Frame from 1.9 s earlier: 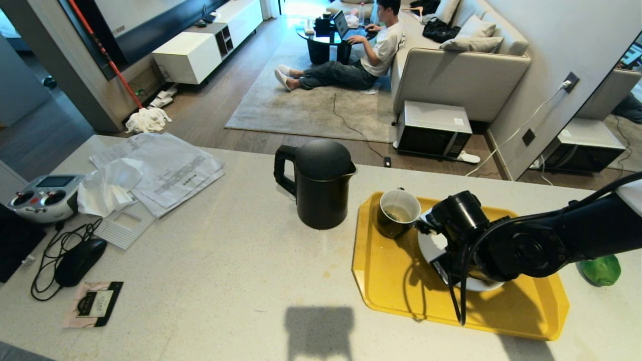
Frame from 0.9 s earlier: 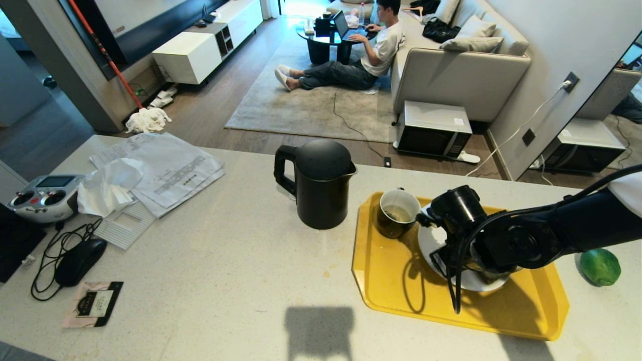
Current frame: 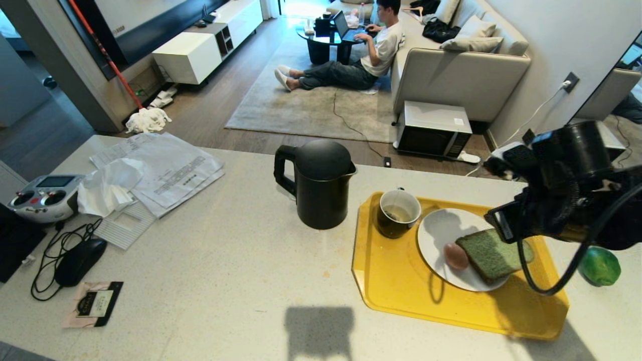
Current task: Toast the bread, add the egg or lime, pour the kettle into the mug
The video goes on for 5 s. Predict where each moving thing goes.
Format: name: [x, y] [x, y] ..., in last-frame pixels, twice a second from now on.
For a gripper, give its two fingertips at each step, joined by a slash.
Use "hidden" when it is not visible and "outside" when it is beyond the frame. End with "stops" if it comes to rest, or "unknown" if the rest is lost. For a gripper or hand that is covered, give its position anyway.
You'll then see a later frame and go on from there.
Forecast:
black electric kettle: [320, 183] [320, 183] [320, 183] [320, 183] [320, 183] [320, 183] [318, 184] [314, 185] [310, 185] [249, 195] [213, 205]
robot's right gripper: [488, 215]/[519, 203] [603, 178]/[604, 178] outside outside outside outside outside stops

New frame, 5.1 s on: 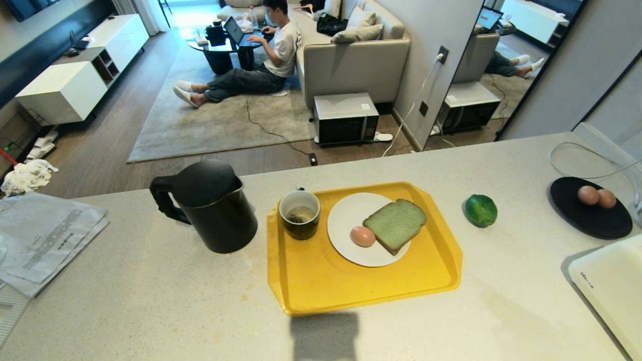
robot's left gripper: outside outside outside outside outside [21, 233]/[22, 233] [85, 238]/[86, 238] [97, 256]/[98, 256] [94, 249]/[95, 248] [90, 245]/[91, 245] [77, 242]/[78, 242]

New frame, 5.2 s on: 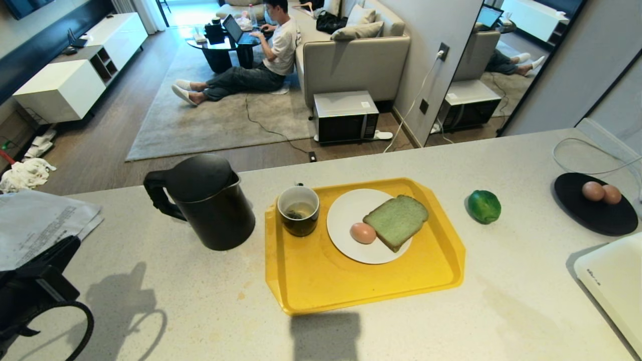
robot's left gripper: [76, 244]/[77, 244] [76, 254]/[78, 254] [77, 257]/[79, 257] [100, 238]/[101, 238] [114, 233]/[131, 232] [117, 234]/[153, 232] [130, 213]/[169, 214] [142, 205]/[180, 208] [150, 195]/[186, 200] [153, 200]/[189, 207] [142, 208]/[180, 216]

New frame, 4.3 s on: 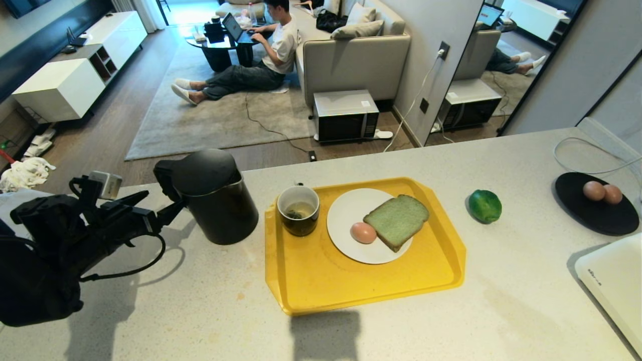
robot's left gripper: [152, 196]/[188, 203] [148, 205]/[185, 213] [129, 217]/[166, 226] [106, 216]/[134, 231] [90, 212]/[125, 227] [104, 208]/[141, 219] [123, 197]/[158, 208] [133, 191]/[168, 202] [142, 184]/[177, 195] [149, 180]/[183, 191] [159, 178]/[188, 188]

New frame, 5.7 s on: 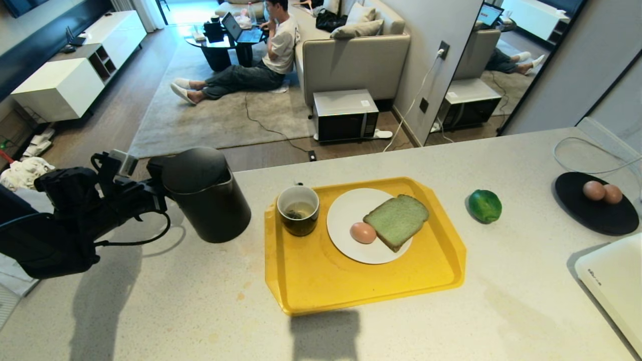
black electric kettle: [204, 194] [196, 180] [183, 155] [169, 133] [155, 114] [143, 99] [159, 113] [176, 126] [189, 129] [201, 132] [203, 147]
robot's left gripper: [171, 179]/[177, 181] [162, 161]/[168, 162] [145, 135]/[152, 136] [127, 111]/[134, 112] [110, 93]/[118, 94] [100, 78]/[109, 80] [114, 92]/[123, 94] [138, 109]/[145, 110] [154, 108]/[161, 110] [166, 103]/[173, 105] [168, 117]/[175, 120]

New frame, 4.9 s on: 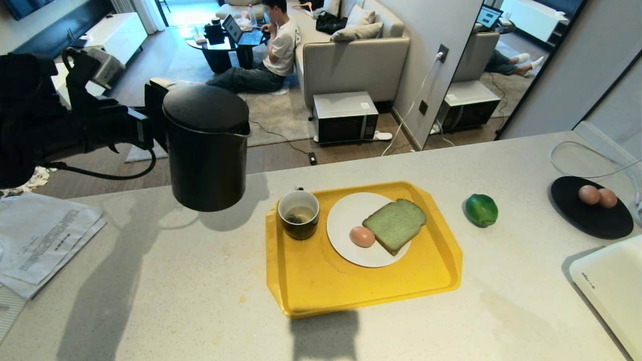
black electric kettle: [203, 144] [209, 158] [221, 159] [235, 164] [241, 169] stops
robot's left gripper: [167, 114]/[174, 117] [174, 121]/[181, 126] [186, 121]/[193, 127] [204, 123]/[210, 129] [213, 128]/[219, 135] [214, 127]/[220, 134] [217, 124]/[222, 132] [215, 119]/[219, 127] [217, 112]/[221, 120] [221, 110]/[224, 119] [225, 112]/[228, 121]

